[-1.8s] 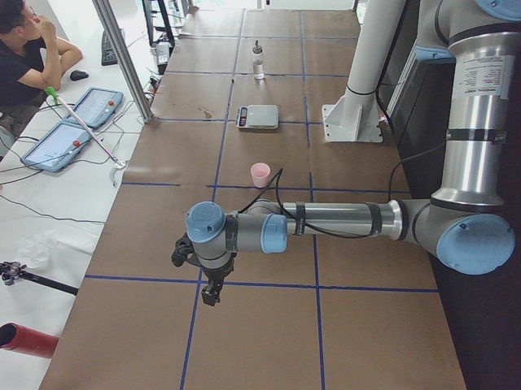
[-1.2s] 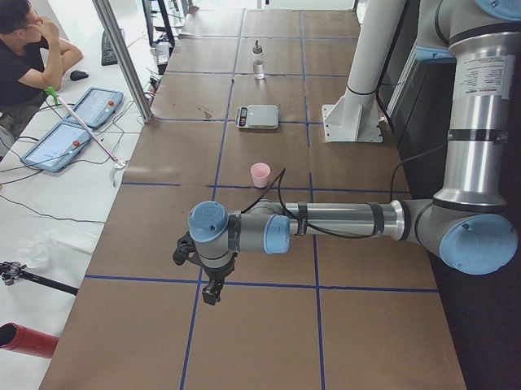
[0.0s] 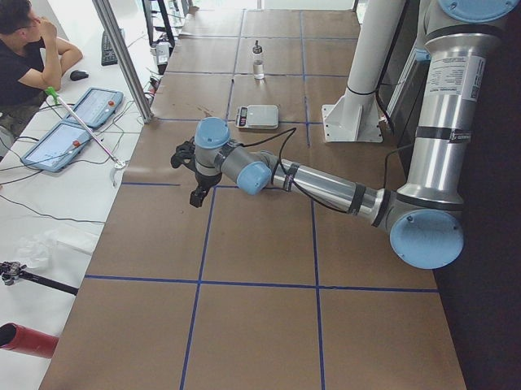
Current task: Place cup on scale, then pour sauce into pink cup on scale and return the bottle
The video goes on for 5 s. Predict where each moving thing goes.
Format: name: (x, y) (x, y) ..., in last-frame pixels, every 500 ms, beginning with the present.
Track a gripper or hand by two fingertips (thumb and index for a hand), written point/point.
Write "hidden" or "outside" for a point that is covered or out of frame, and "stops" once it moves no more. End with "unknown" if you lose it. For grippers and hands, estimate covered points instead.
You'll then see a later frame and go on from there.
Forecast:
pink cup: hidden (260, 175) (260, 175) (260, 175) (260, 175) (260, 169) (260, 163) (260, 157) (260, 138) (260, 115) (260, 101)
human hand on the right: (37, 22)/(38, 17) (37, 23)/(39, 18) (36, 22)/(38, 17) (35, 21)/(37, 16) (34, 20)/(36, 15) (33, 19)/(34, 13) (32, 18)/(32, 12) (31, 17)/(30, 10) (34, 18)/(33, 11) (37, 20)/(37, 13) (40, 21)/(40, 15)
robot's left gripper: (199, 207)/(215, 187) (224, 184)/(229, 164) (251, 183)/(251, 164) (257, 186)/(256, 168) (259, 187)/(258, 169) (261, 187)/(260, 171) (262, 184)/(262, 177) (263, 165)/(263, 165) (256, 123)/(256, 122) (264, 104)/(264, 104) (267, 105)/(267, 105)

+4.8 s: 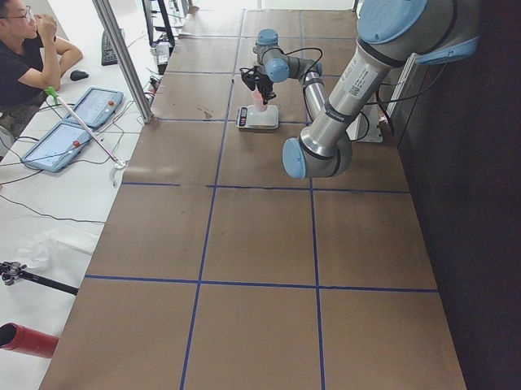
human hand on the right: (39, 21)/(40, 15) (40, 22)/(41, 15) (42, 23)/(43, 16) (43, 24)/(44, 17) (38, 21)/(38, 14) (34, 21)/(31, 14) (33, 21)/(29, 14) (33, 20)/(30, 14) stops
robot's left gripper: (266, 104)/(266, 104) (270, 108)/(269, 108) (272, 109)/(269, 106) (267, 100)/(259, 87) (249, 92)/(242, 76) (234, 105)/(232, 88) (220, 125)/(222, 108) (215, 134)/(219, 117) stops
robot's right gripper: outside outside (258, 1)/outside (266, 8)/(268, 3) (276, 27)/(278, 19) (275, 46)/(276, 36) (267, 59)/(268, 49) (262, 64)/(263, 54) (261, 68)/(262, 57) stops

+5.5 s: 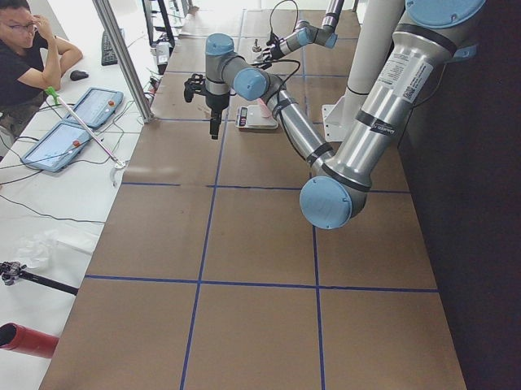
human hand on the left: (37, 25)/(33, 18) (36, 25)/(32, 17) (36, 24)/(31, 17) (35, 24)/(31, 16) (36, 25)/(32, 18) (37, 25)/(32, 18) (37, 25)/(32, 18) (35, 25)/(31, 18) (34, 24)/(29, 18) (64, 28)/(67, 23) (58, 41)/(62, 40)
human hand on the right: (36, 21)/(33, 15) (35, 21)/(33, 15) (35, 20)/(32, 14) (34, 20)/(31, 14) (36, 22)/(32, 17) (36, 22)/(32, 17) (36, 22)/(32, 17) (35, 21)/(31, 16) (34, 20)/(31, 15) (69, 30)/(71, 25) (64, 51)/(67, 50)
robot's left gripper: (215, 138)/(219, 121) (214, 146)/(219, 129) (210, 176)/(221, 160) (211, 214)/(225, 197) (207, 235)/(221, 216) (202, 246)/(216, 225) (201, 248)/(215, 227) (196, 250)/(210, 228) (193, 250)/(208, 228) stops
robot's right gripper: (256, 67)/(257, 57) (254, 66)/(255, 58) (254, 63)/(253, 54) (252, 63)/(250, 53) (249, 63)/(245, 50) (252, 69)/(248, 57) stops

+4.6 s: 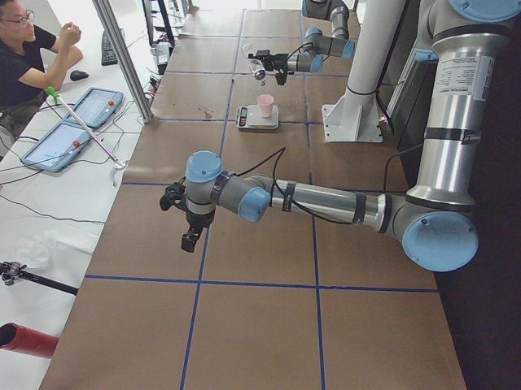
human hand on the left: (68, 28)/(72, 24) (57, 42)/(61, 42) (45, 56)/(51, 61) outside outside outside outside outside outside outside outside
human hand on the right: (72, 31)/(76, 26) (63, 54)/(66, 54) (53, 76)/(57, 81) (52, 81)/(56, 86) (53, 80)/(58, 85) stops
robot's left gripper: (192, 250)/(206, 228) (190, 248)/(204, 226) (189, 246)/(204, 224) (188, 243)/(203, 222) (183, 239)/(198, 218) (182, 235)/(198, 214) stops
robot's right gripper: (253, 63)/(250, 56) (255, 68)/(253, 59) (259, 76)/(256, 64) (260, 77)/(256, 64) (258, 71)/(254, 60) (252, 65)/(251, 57) (253, 65)/(252, 59) (256, 65)/(254, 59) stops

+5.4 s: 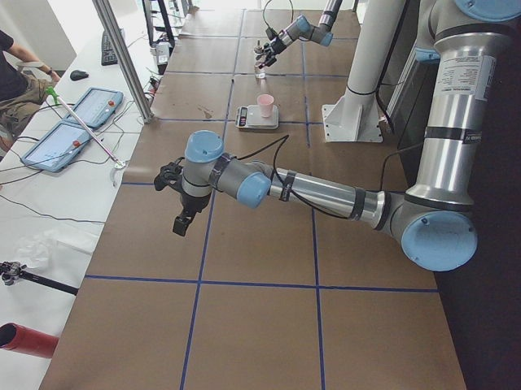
robot's left gripper: (182, 233)/(198, 212) (181, 233)/(197, 212) (182, 233)/(198, 212) (183, 234)/(198, 213) (183, 234)/(199, 213) (183, 233)/(199, 212) (186, 235)/(201, 213) (200, 254)/(213, 229) (210, 293)/(223, 266) (207, 295)/(222, 268) (204, 291)/(219, 264)
robot's right gripper: (259, 66)/(256, 59) (262, 67)/(257, 58) (269, 65)/(264, 56) (279, 61)/(274, 52) (295, 53)/(291, 43) (288, 34)/(286, 25) (267, 11)/(263, 3) (265, 5)/outside (263, 4)/outside (265, 5)/outside (266, 7)/(264, 1)

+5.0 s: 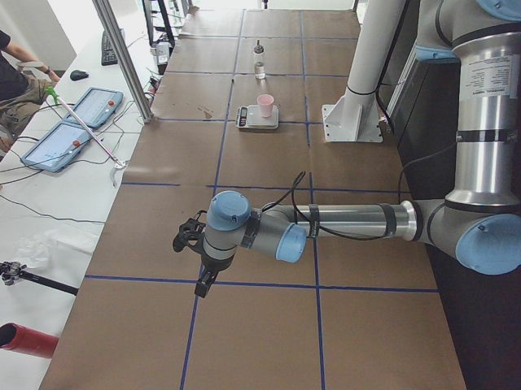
robot's left gripper: (204, 291)/(219, 264) (206, 292)/(221, 265) (209, 293)/(223, 265) (219, 295)/(230, 266) (220, 296)/(230, 268) (220, 296)/(230, 267) (221, 297)/(229, 268) (222, 296)/(227, 266) (222, 294)/(227, 265) (221, 292)/(227, 263) (219, 277)/(227, 249)

